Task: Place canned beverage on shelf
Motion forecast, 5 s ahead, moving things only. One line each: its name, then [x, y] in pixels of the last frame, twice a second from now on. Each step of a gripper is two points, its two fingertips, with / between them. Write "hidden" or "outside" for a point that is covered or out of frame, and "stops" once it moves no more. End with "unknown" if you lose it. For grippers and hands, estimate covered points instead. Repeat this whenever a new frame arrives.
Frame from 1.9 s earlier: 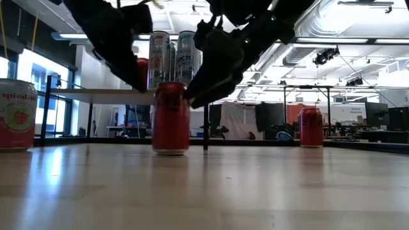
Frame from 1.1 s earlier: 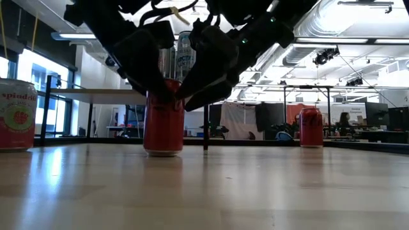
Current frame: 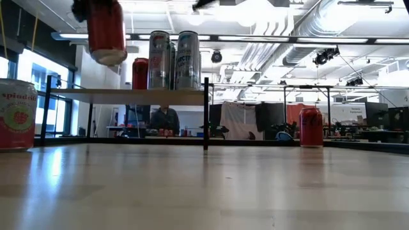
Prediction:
red soda can: [106, 32] [113, 48] [126, 53] [129, 63] [133, 68] [133, 69] [133, 69] [135, 68] [132, 70] stops
left gripper: [110, 10]/[95, 20] [122, 30]/[104, 32] [137, 38]/[118, 40] [140, 49]/[121, 52] [145, 59]/[126, 62] stops

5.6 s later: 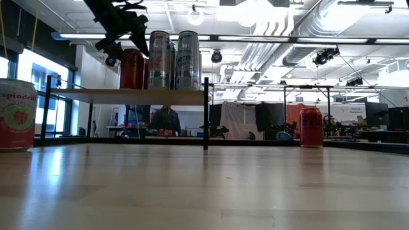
left gripper: [150, 57]/[126, 63] [150, 58]/[127, 64] [151, 58]/[129, 65] [152, 59]/[130, 66] [152, 59]/[130, 66] [153, 60]/[130, 66] [153, 62]/[131, 68] stops

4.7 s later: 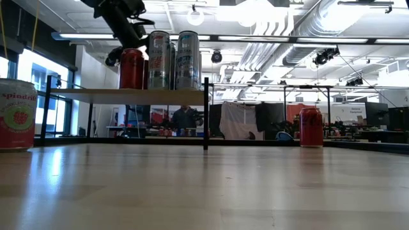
left gripper: [155, 63]/[133, 68] [155, 62]/[133, 68] [153, 51]/[132, 59] [140, 13]/[127, 27] [110, 20]/[102, 38] [120, 50]/[109, 61] [129, 63]/[119, 74] [135, 68]/[123, 77] [139, 69]/[125, 77] stops

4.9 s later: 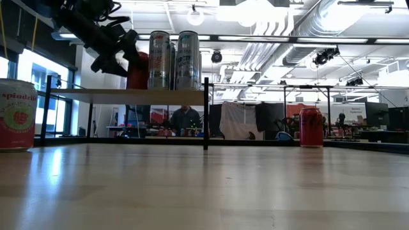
left gripper: [142, 68]/[128, 77] [142, 68]/[128, 76] [142, 68]/[128, 76] [142, 65]/[128, 74] [141, 59]/[128, 68] [134, 24]/[122, 35] [127, 3]/[117, 11] [128, 10]/[118, 16] [132, 22]/[119, 28] [135, 35]/[120, 40] [140, 49]/[125, 53]
right gripper: outside outside outside outside outside outside [236, 20]/[252, 27] [238, 27]/[254, 33] [239, 35]/[258, 39] [241, 44]/[261, 46] [239, 44]/[260, 46]

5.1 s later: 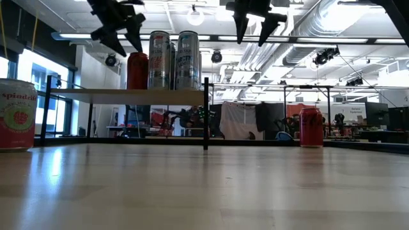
red soda can: [137, 72] [137, 70] [137, 70] [136, 70] [128, 70] [127, 70] [127, 70] [127, 70] [135, 70] stops
left gripper: [141, 52]/[126, 56] [131, 51]/[115, 54] [136, 46]/[120, 51] [136, 50]/[120, 54] [128, 51]/[111, 53] [114, 46]/[96, 46] [102, 60]/[85, 56] [115, 70]/[98, 68] [124, 71]/[107, 71] [120, 70]/[104, 71] [135, 59]/[121, 65]
right gripper: [239, 43]/[259, 46] [239, 43]/[259, 46] [238, 43]/[258, 46] [236, 41]/[257, 44] [235, 40]/[256, 44] [235, 40]/[256, 43] [235, 39]/[253, 41] [232, 34]/[250, 37] stops

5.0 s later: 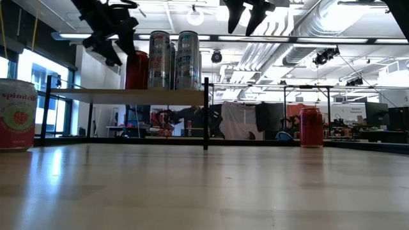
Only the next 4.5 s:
left gripper: [135, 59]/[121, 65] [138, 56]/[122, 62] [140, 53]/[123, 59] [142, 50]/[124, 56] [139, 50]/[121, 55] [137, 50]/[119, 54] [141, 54]/[124, 61] [140, 53]/[123, 59] [134, 51]/[117, 56] [123, 57]/[105, 60]
right gripper: [230, 34]/[247, 36] [229, 33]/[246, 36] [228, 32]/[246, 36] [227, 31]/[245, 36] [226, 30]/[244, 35] [225, 28]/[243, 34] stops

